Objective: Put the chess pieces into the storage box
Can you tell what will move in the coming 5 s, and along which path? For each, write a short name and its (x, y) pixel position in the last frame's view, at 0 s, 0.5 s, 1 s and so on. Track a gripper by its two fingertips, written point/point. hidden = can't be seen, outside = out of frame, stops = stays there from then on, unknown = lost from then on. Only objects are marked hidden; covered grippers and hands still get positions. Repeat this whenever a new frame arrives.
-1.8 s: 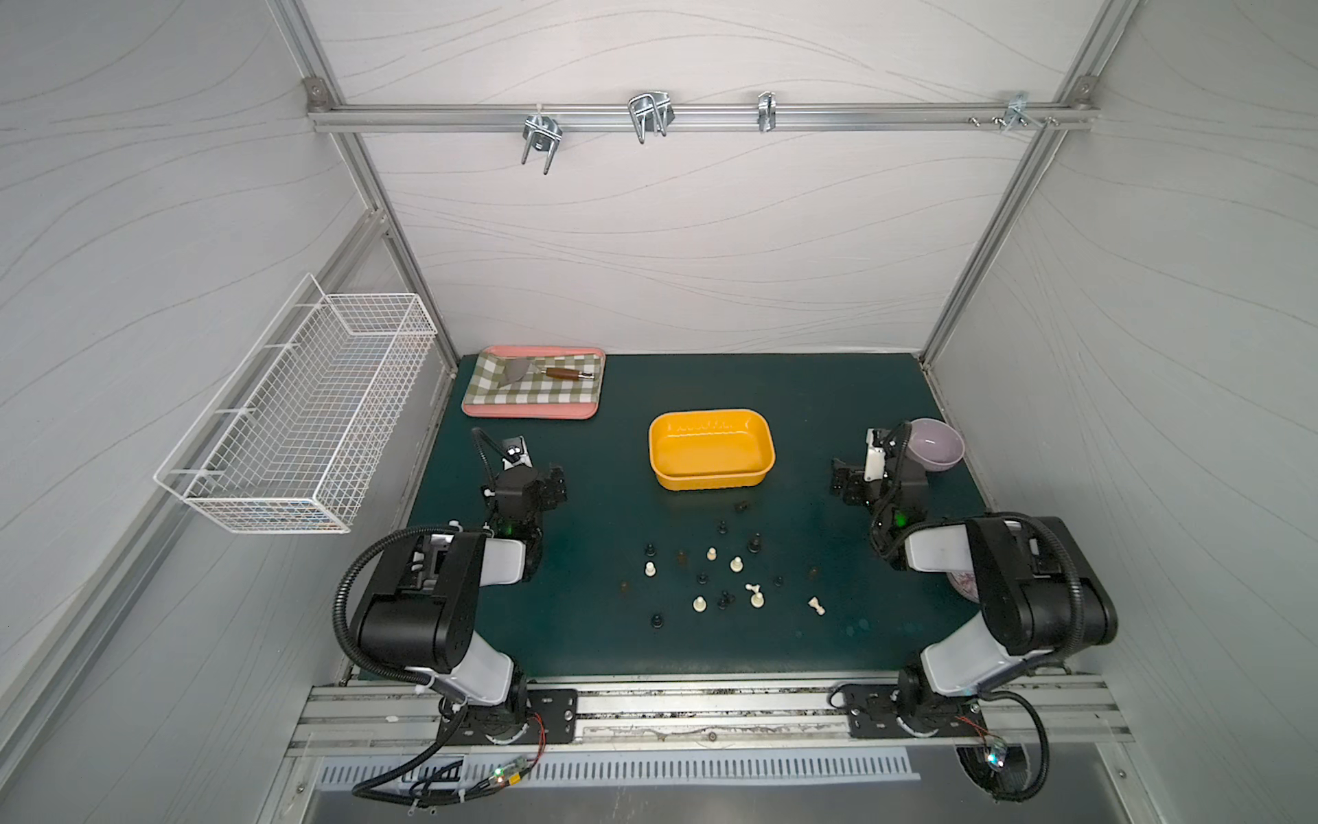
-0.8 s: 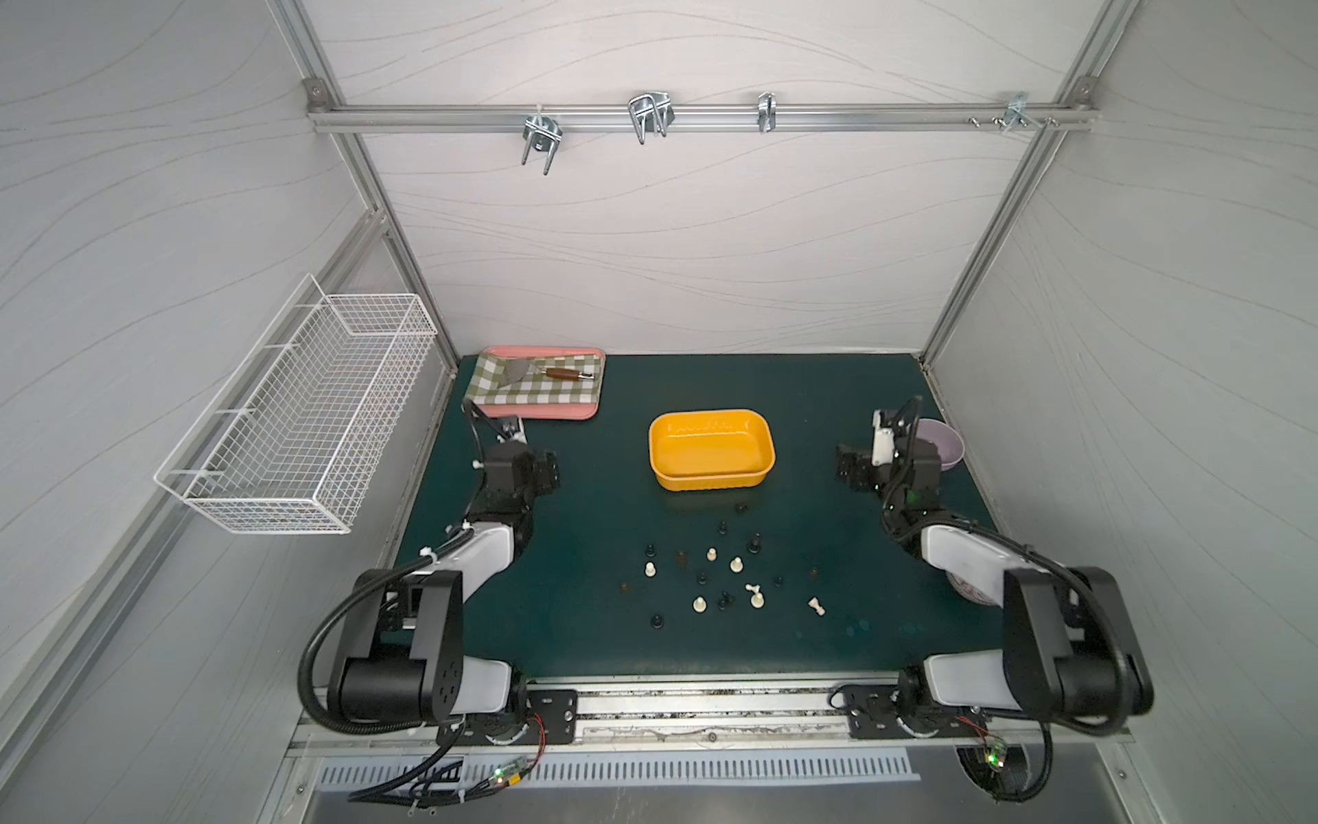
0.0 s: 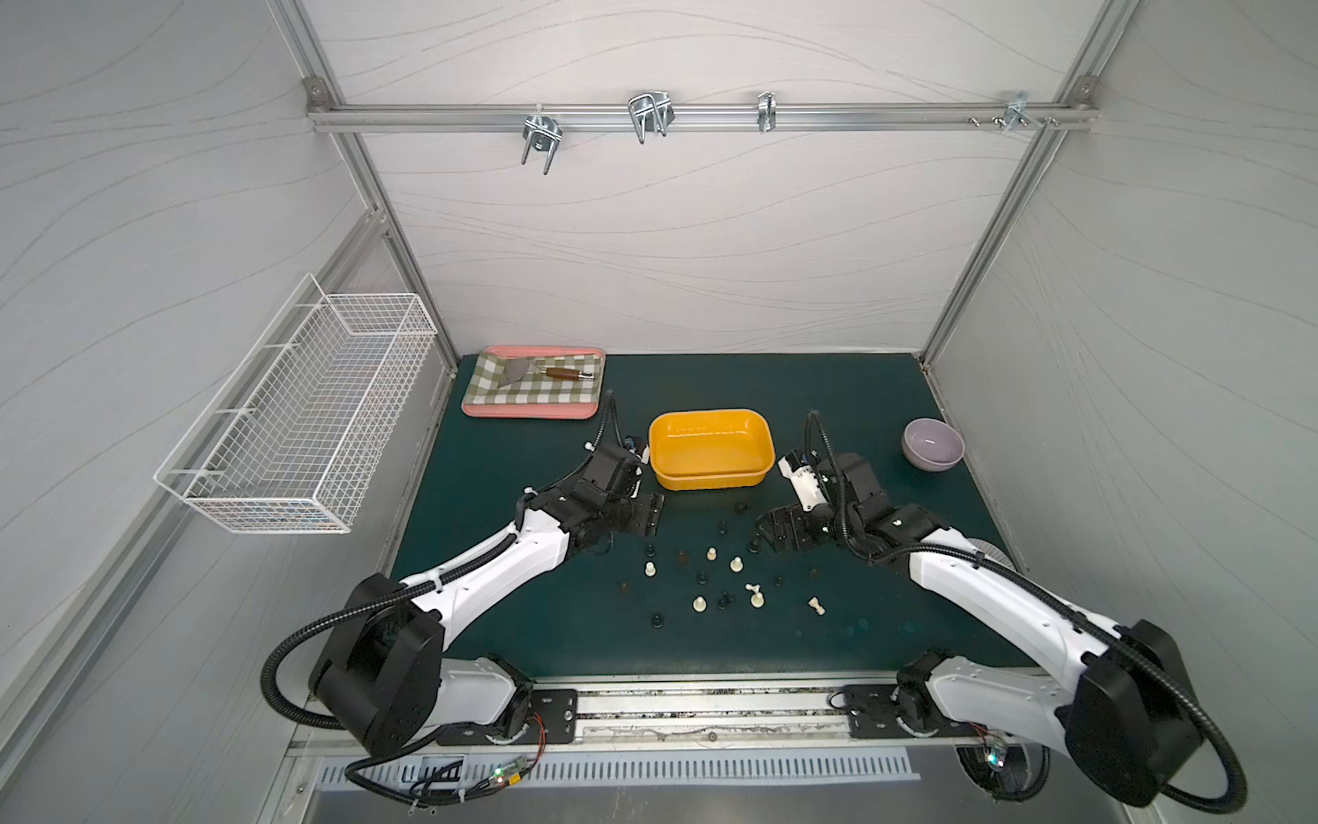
black chess piece: (754, 542) hidden hidden (754, 542) (754, 540) (754, 538) (752, 523) (750, 504) (750, 481) (750, 455) (745, 445)
left gripper: (636, 531)/(651, 536) (640, 547)/(657, 552) (640, 554)/(657, 558) (640, 556)/(655, 560) (641, 557)/(657, 561) (642, 558)/(659, 562) (643, 558)/(660, 562) (644, 558)/(661, 562) stops
right gripper: (758, 523)/(768, 546) (750, 534)/(760, 554) (743, 536)/(754, 554) (745, 540)/(754, 550) (747, 538)/(755, 548) (749, 536)/(756, 546) (748, 519)/(754, 529) (746, 499)/(752, 507) (746, 475)/(752, 483) (748, 449)/(754, 457) (743, 439)/(750, 447)

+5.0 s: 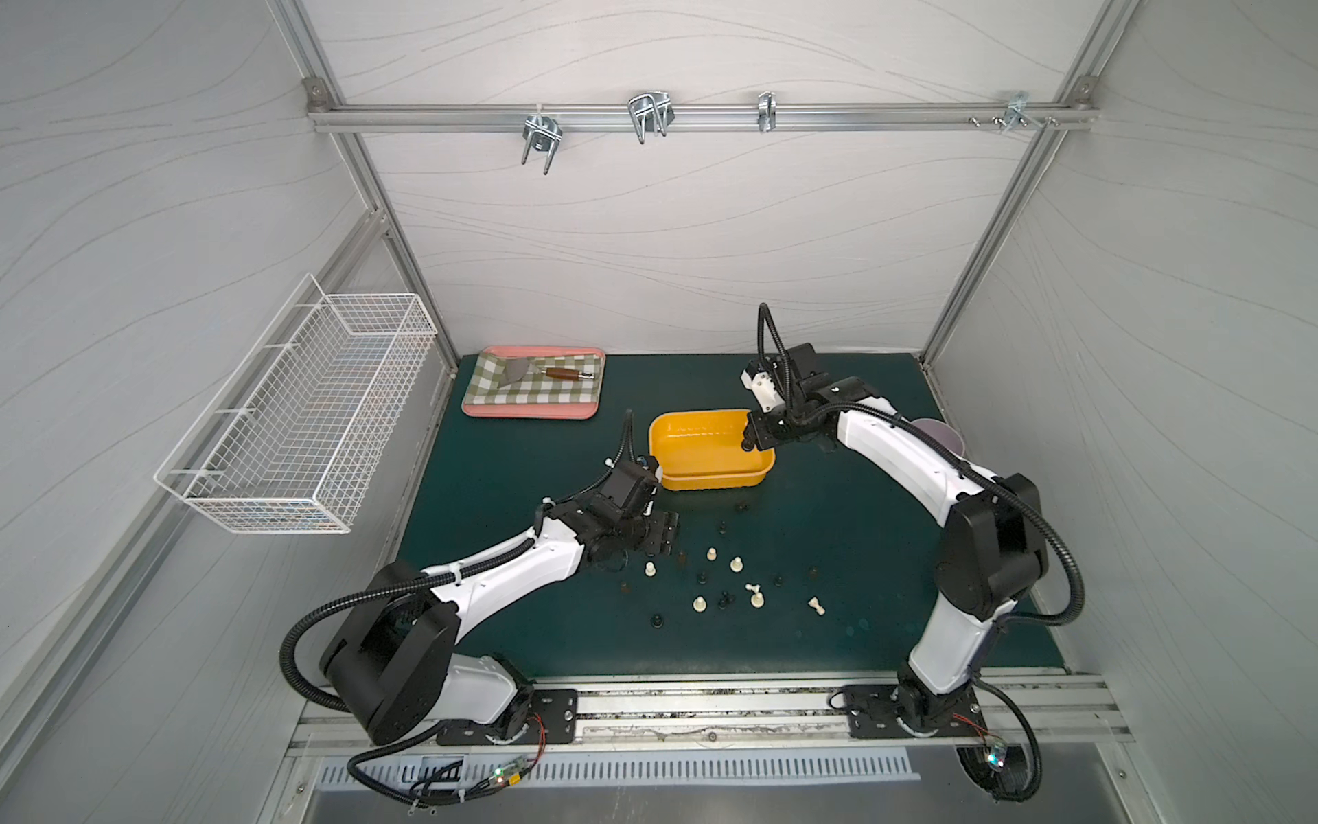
black chess piece: (745, 445) (737, 445) (735, 443) (715, 472) stops
left gripper: (651, 552)/(667, 554) (657, 548)/(673, 550) (659, 548)/(675, 550) (657, 550)/(673, 552) (654, 556)/(670, 558) (655, 565)/(672, 568) (659, 572)/(676, 576) (667, 574)/(682, 578) (674, 575)/(686, 579) stops
right gripper: (743, 439)/(750, 447) (735, 437)/(741, 445) (733, 435)/(739, 443) (731, 431)/(741, 443) (737, 428)/(752, 443) (759, 457)/(774, 475) (780, 496)/(795, 517) (788, 514)/(803, 535) stops

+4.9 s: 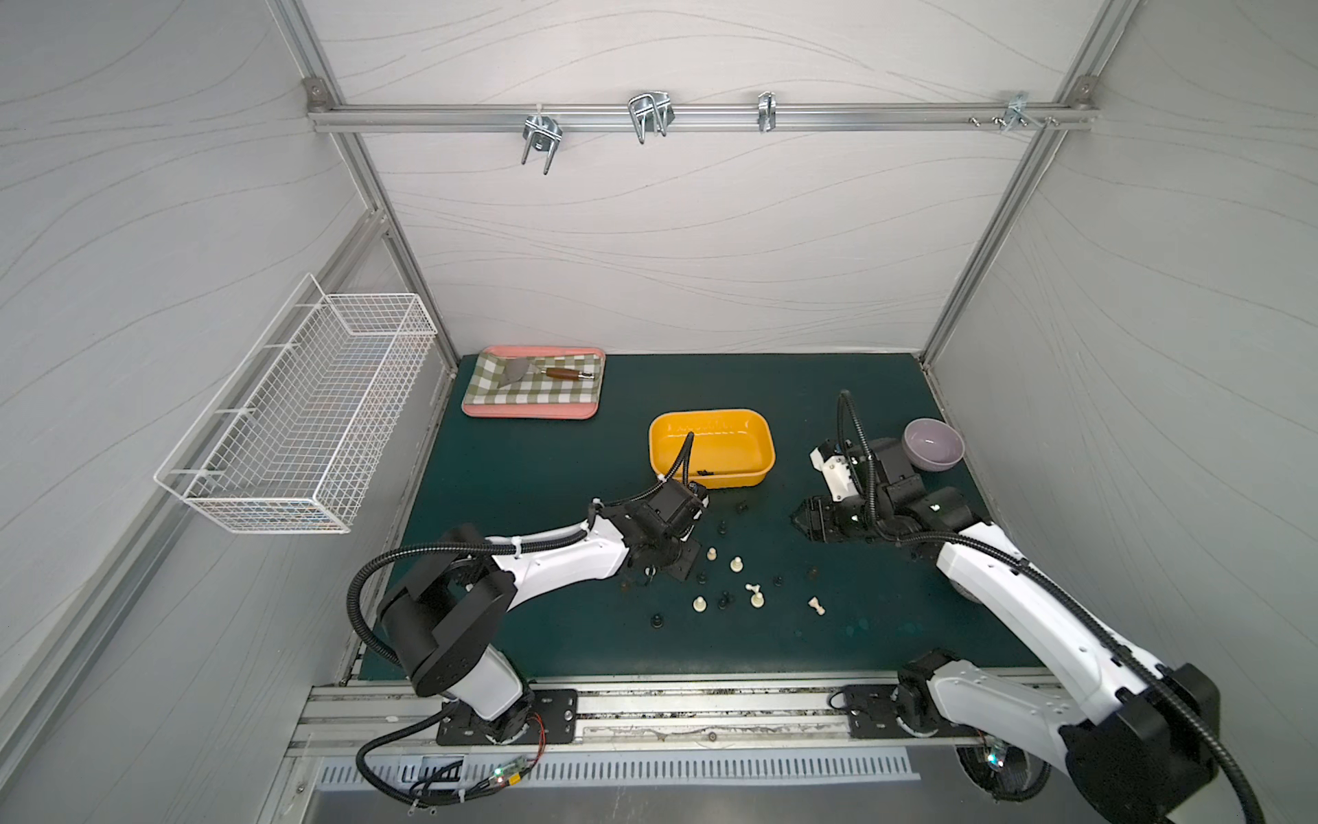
left gripper: (678, 575)/(684, 577) (681, 569)/(687, 571) (694, 527)/(700, 529) (707, 474)/(713, 476) (711, 466)/(717, 468) (713, 466)/(719, 468) (711, 466)/(719, 468) (705, 468)/(717, 470) (694, 480)/(708, 482) (676, 500)/(691, 501) (663, 518)/(679, 519)
right gripper: (791, 517)/(805, 538) (794, 518)/(808, 539) (795, 522)/(809, 542) (795, 527)/(810, 548) (797, 539)/(811, 560) (797, 546)/(811, 567) (794, 549)/(809, 569) (790, 552)/(805, 573) (783, 559)/(797, 578) (771, 568)/(786, 587) (770, 571)/(784, 588)

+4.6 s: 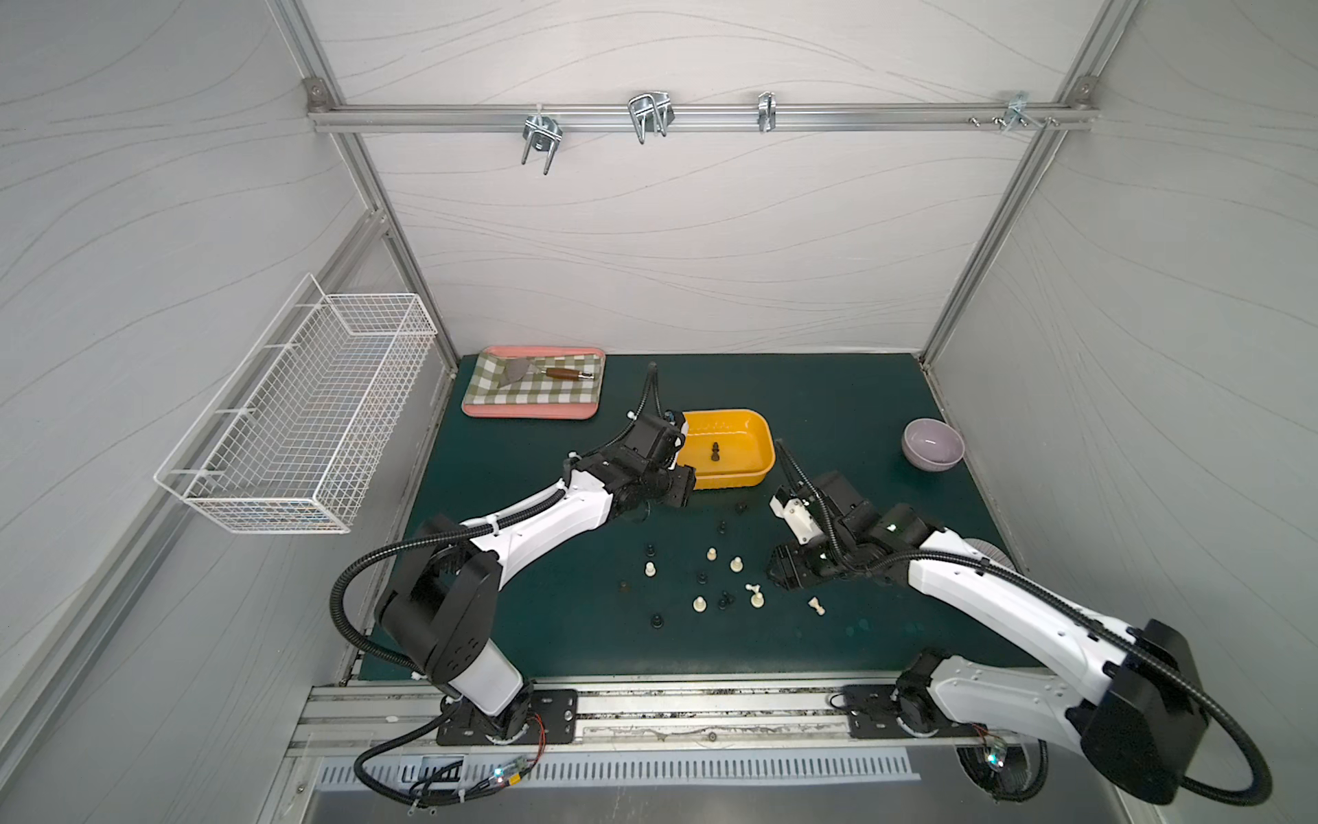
black chess pawn: (778, 583) (778, 583) (778, 583) (778, 583) (777, 580) (776, 576) (771, 554) (759, 485) (745, 441) (740, 452) (735, 461)
left gripper: (671, 507)/(686, 507) (661, 522)/(676, 524) (658, 527)/(675, 529) (660, 527)/(677, 529) (661, 528)/(678, 530) (661, 529)/(678, 531) (661, 529)/(678, 531) (661, 530)/(677, 532) (657, 534)/(673, 536) (653, 537)/(669, 539) (649, 542)/(665, 544)
right gripper: (768, 571)/(783, 589) (771, 571)/(784, 588) (774, 575)/(783, 590) (776, 580)/(783, 590) (775, 578)/(781, 586) (774, 574)/(780, 582) (769, 551)/(775, 560) (755, 481)/(761, 489) (743, 437)/(749, 445) stops

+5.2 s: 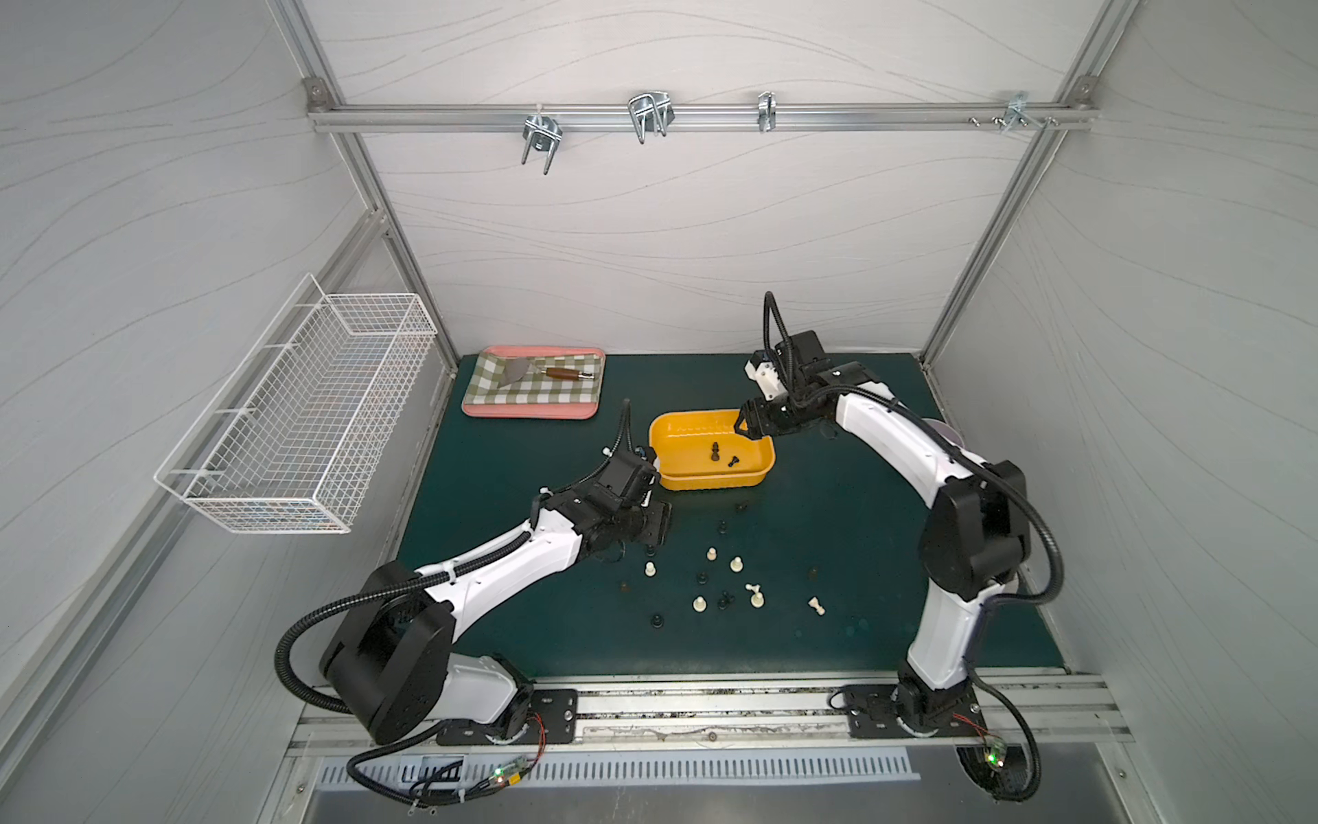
left gripper: (647, 544)/(663, 546) (641, 554)/(656, 558) (643, 561)/(656, 565) (646, 566)/(657, 570) (654, 561)/(662, 563) (668, 544)/(676, 546) (686, 497)/(694, 499) (697, 459)/(705, 461) (699, 450)/(708, 452) stops
right gripper: (735, 426)/(748, 441) (749, 473)/(763, 489) (757, 491)/(771, 508) (762, 501)/(777, 518) (765, 506)/(780, 524) (771, 511)/(785, 530) (778, 521)/(792, 539) (777, 531)/(791, 551) (777, 543)/(791, 564) stops

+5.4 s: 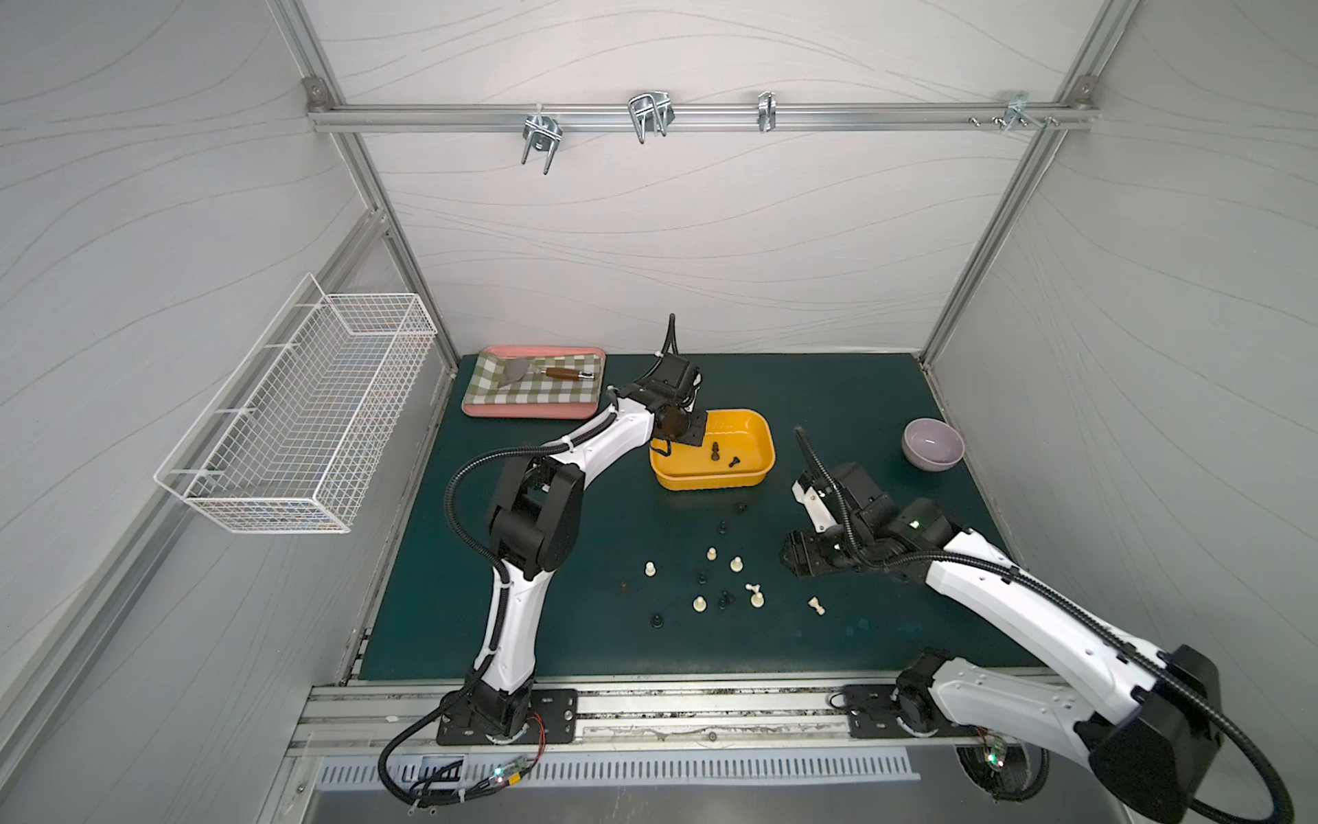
white chess piece: (735, 564) (735, 564) (735, 564) (735, 564) (735, 564) (735, 564) (735, 538) (740, 466) (736, 433) stops
left gripper: (688, 445)/(702, 447) (672, 466)/(688, 468) (662, 480)/(677, 482) (661, 482)/(675, 484) (660, 485)/(674, 487) (659, 488)/(673, 490) (659, 490)/(673, 492) (656, 492)/(672, 494) (652, 499)/(668, 501) stops
right gripper: (781, 554)/(795, 575) (757, 559)/(770, 577) (736, 559)/(748, 575) (731, 560)/(743, 575) (730, 560)/(741, 573) (730, 560)/(739, 571) (733, 532)/(741, 544) (736, 459)/(745, 470) (732, 428)/(741, 437) stops

